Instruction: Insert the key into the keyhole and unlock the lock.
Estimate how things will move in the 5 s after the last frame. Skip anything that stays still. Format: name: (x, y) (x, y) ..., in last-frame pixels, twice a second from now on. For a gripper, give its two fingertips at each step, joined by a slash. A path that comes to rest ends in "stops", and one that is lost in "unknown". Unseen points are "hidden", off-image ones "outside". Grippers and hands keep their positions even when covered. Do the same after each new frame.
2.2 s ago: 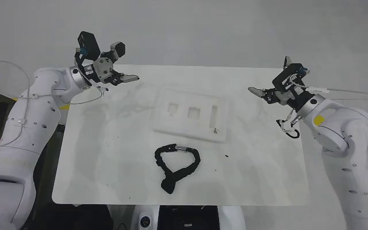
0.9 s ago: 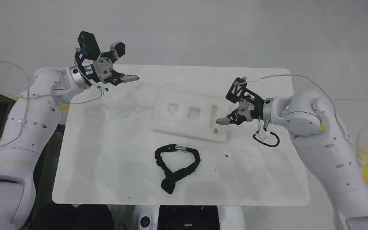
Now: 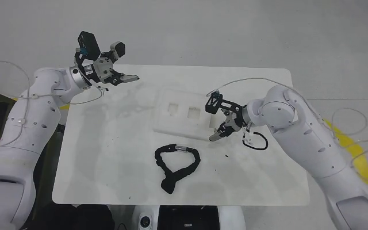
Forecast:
small metal key: (216, 131) (215, 130) (215, 130) (218, 126) (221, 120) (207, 113) (207, 106) (210, 98) stops
robot's left gripper: (123, 44)/(138, 79) (123, 45)/(138, 79) (123, 45)/(138, 79) (123, 44)/(138, 79) (123, 44)/(138, 79) (123, 44)/(138, 79) (123, 44)/(138, 79) (123, 44)/(138, 79) (135, 54)/(147, 89) (168, 92)/(170, 131) (177, 114)/(172, 152)
robot's right gripper: (210, 142)/(222, 115) (209, 140)/(217, 125) (213, 134)/(216, 129) (216, 127)/(217, 127) (224, 121)/(224, 120) (207, 115)/(208, 115) (205, 104)/(205, 103) (213, 101)/(213, 101) stops

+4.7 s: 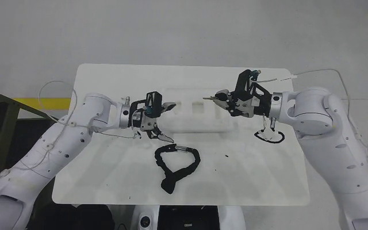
small metal key: (210, 98) (210, 98) (210, 98) (210, 98) (210, 98) (210, 98) (210, 98) (210, 98) (207, 103) (194, 112) (184, 116)
black chain lock: (177, 166) (177, 166) (177, 166) (177, 166) (177, 166) (177, 166) (177, 166) (176, 165) (175, 154) (175, 141) (176, 135)
robot's left gripper: (174, 104)/(172, 143) (178, 116)/(172, 154) (178, 116)/(172, 154) (183, 133)/(173, 169) (182, 135)/(171, 169) (183, 137)/(175, 165) (182, 143)/(179, 157) (183, 145)/(183, 146) (179, 132)/(179, 133) (171, 121)/(171, 123) (173, 112)/(174, 114)
robot's right gripper: (213, 101)/(213, 101) (213, 101)/(213, 101) (213, 101)/(213, 101) (213, 101)/(213, 101) (213, 101)/(213, 101) (213, 101)/(213, 101) (213, 101)/(213, 101) (213, 101)/(213, 101) (211, 103)/(211, 102) (199, 115)/(199, 115) (185, 117)/(186, 117)

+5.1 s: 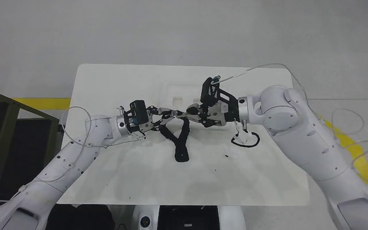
robot's right gripper: (185, 117)/(186, 117) (184, 117)/(184, 117) (184, 120)/(184, 120) (179, 120)/(179, 120) (180, 117)/(180, 117) (181, 117)/(182, 116) (181, 118)/(182, 118) (183, 124)/(183, 124) (183, 127)/(183, 127) (181, 129)/(182, 128) (185, 122)/(185, 122)

